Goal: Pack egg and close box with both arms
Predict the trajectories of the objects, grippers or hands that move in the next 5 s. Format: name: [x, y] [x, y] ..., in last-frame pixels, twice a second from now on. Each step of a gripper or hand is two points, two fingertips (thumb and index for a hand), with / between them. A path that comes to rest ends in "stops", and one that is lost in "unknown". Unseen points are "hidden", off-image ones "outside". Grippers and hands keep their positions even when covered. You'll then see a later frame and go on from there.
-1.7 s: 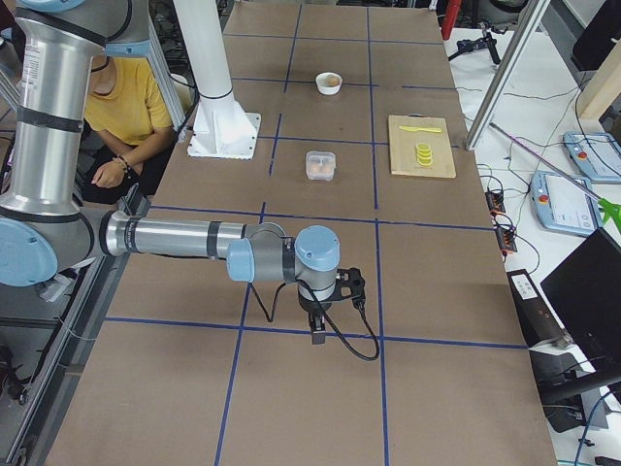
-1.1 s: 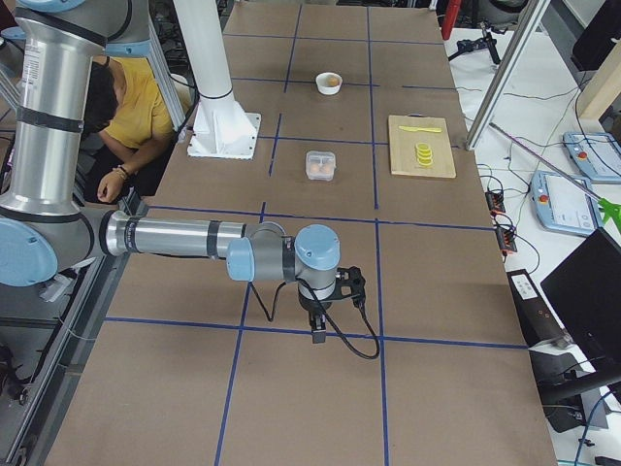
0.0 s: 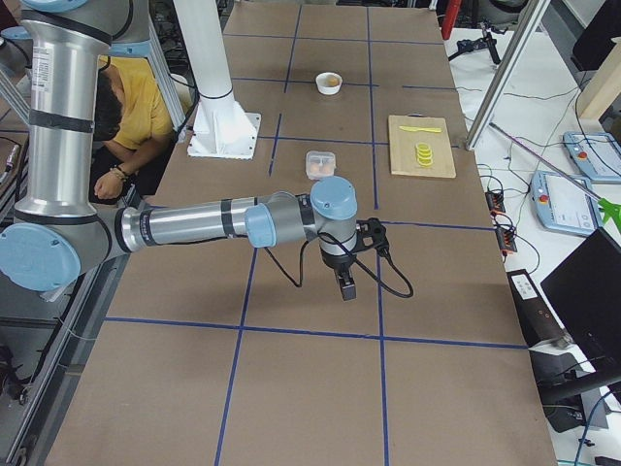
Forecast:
human hand on the left: outside outside outside outside [103, 177]/[104, 187] [102, 177]/[103, 187] [102, 181]/[102, 192] [103, 189]/[100, 200] stops
robot's left gripper: outside outside [366, 14]/[357, 20] [354, 40]/[347, 47] [341, 62]/[336, 67] [336, 74]/[332, 79] [331, 78]/[327, 83] stops
robot's right gripper: [336, 265]/[346, 296] [340, 254]/[351, 284] [342, 251]/[353, 281] [341, 252]/[351, 282] [340, 253]/[350, 283] stops

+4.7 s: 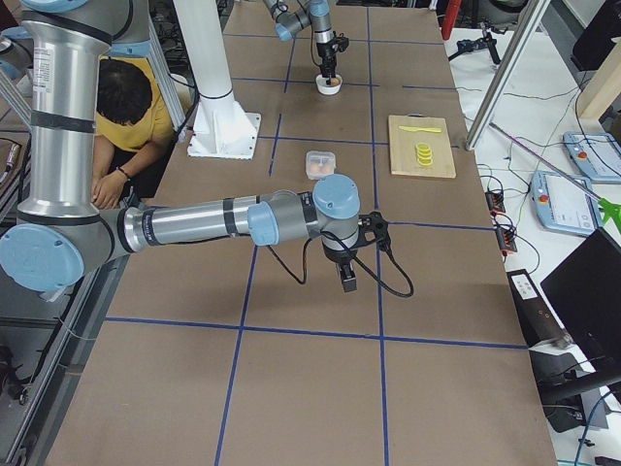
brown egg: [332, 82] [332, 82] [332, 82] [332, 82] [332, 82] [332, 82] [337, 78] [345, 74] [343, 85] [337, 102] [327, 125]
human hand on the left: [98, 190]/[98, 203] [98, 189]/[97, 201] [98, 187]/[95, 200] [104, 186]/[102, 199] [113, 185]/[111, 198] [122, 184]/[120, 197] [125, 178]/[123, 191] [125, 172]/[124, 186] [118, 180]/[117, 194] [114, 185]/[114, 199] [115, 185]/[116, 199]
human hand on the right: [98, 191]/[95, 205] [98, 190]/[95, 203] [98, 189]/[94, 201] [104, 187]/[101, 199] [113, 185]/[111, 198] [121, 184]/[121, 196] [125, 179]/[125, 191] [127, 174]/[126, 186] [118, 181]/[119, 193] stops
robot's left gripper: [332, 80]/[327, 86] [333, 82]/[328, 88] [335, 84]/[331, 90] [335, 84]/[331, 90] [335, 84]/[331, 90] [334, 84]/[331, 88] [333, 74]/[329, 78] [346, 75]/[341, 79] [353, 84]/[346, 85] [337, 103]/[328, 105] [328, 130]/[318, 133]

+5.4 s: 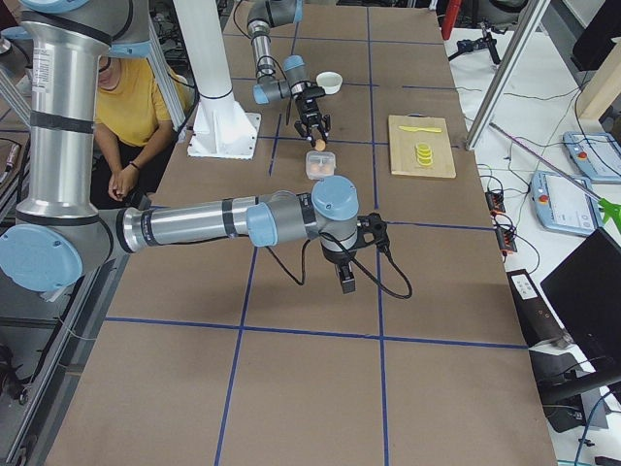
brown egg: [319, 145] [319, 149] [318, 153] [318, 153] [318, 153] [317, 156] [317, 158] [316, 158] [316, 158] [316, 158] hidden
robot's left gripper: [324, 145]/[314, 148] [323, 151]/[312, 154] [323, 153]/[312, 156] [323, 154]/[312, 156] [322, 154]/[312, 156] [324, 153]/[310, 156] [329, 147]/[308, 152] [341, 128]/[321, 134] [361, 83]/[345, 92] [374, 40]/[363, 51] [361, 13]/[354, 23]

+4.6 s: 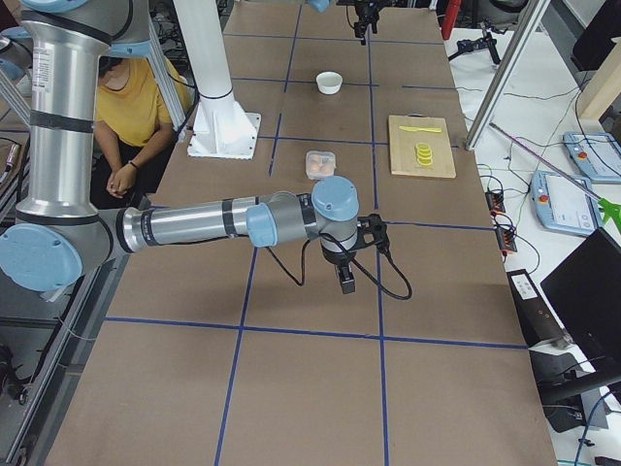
human hand on the left: [115, 180]/[115, 192] outside outside outside outside [116, 182]/[116, 196] [116, 182]/[116, 196] [117, 168]/[117, 182] [118, 135]/[119, 149] [119, 143]/[119, 157] [119, 166]/[119, 180]
robot's left gripper: [372, 36]/[362, 46] [360, 9]/[354, 19] outside stops
robot's right gripper: [337, 256]/[346, 287] [337, 255]/[346, 286] [341, 233]/[345, 263] [334, 194]/[334, 219] [321, 169]/[319, 191] [322, 144]/[321, 166] [332, 152]/[330, 173] [347, 188]/[351, 209] [344, 243]/[352, 270] [314, 274]/[317, 306] [311, 280]/[313, 312]

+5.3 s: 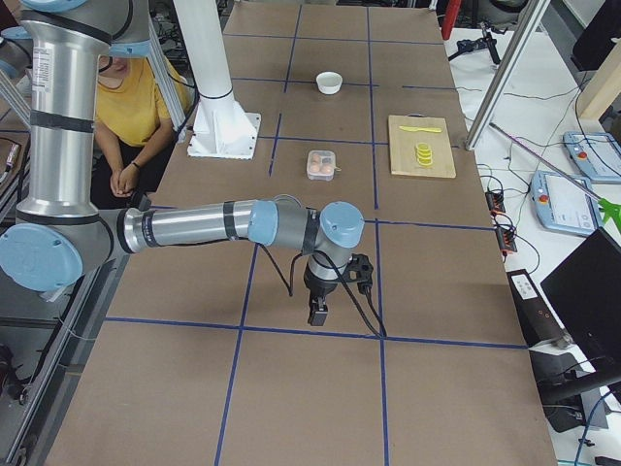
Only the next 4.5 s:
human hand on the left: [119, 180]/[119, 193] [116, 180]/[115, 195] [99, 165]/[95, 178] outside outside outside outside [112, 155]/[106, 167] stops
human hand on the right: [119, 182]/[119, 194] [117, 181]/[116, 193] [116, 180]/[114, 190] [116, 180]/[114, 188] [116, 180]/[114, 188] [116, 177]/[113, 187] [115, 161]/[111, 173] [116, 137]/[111, 148] [120, 102]/[113, 106] [124, 68]/[115, 64]
robot's right gripper: [310, 289]/[312, 321] [309, 296]/[312, 329] [309, 296]/[312, 329] [309, 296]/[312, 329] [316, 291]/[320, 324] [320, 291]/[325, 323] [317, 294]/[321, 327] [314, 299]/[318, 331] [313, 302]/[317, 335] [312, 305]/[314, 338]

